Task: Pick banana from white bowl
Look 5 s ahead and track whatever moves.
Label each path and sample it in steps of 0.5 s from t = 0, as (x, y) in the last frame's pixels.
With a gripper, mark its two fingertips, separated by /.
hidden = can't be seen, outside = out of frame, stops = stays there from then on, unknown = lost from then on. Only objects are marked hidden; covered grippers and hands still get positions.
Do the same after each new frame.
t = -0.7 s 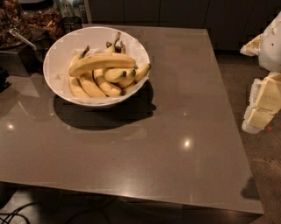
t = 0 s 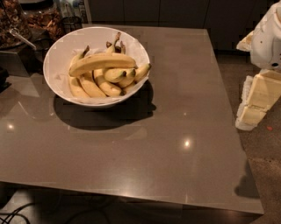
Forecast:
robot gripper: (244, 126)/(238, 47) (221, 114)/(218, 38) (199, 101)/(197, 29) (174, 87)/(173, 18) (141, 77)/(140, 11) (112, 70)/(113, 10) (94, 66)/(97, 16) (94, 67)/(95, 23) (96, 72)/(96, 31) (99, 75)/(98, 40) (101, 72)/(100, 48)

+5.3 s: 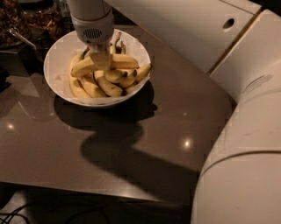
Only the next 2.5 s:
yellow banana: (105, 64) (104, 62) (103, 58) (100, 51) (97, 48) (95, 48)
robot gripper: (103, 70)/(102, 53) (104, 69)/(103, 52) (105, 65)/(105, 49) (105, 59)/(104, 42) (102, 56)/(102, 39) (102, 58)/(103, 38)

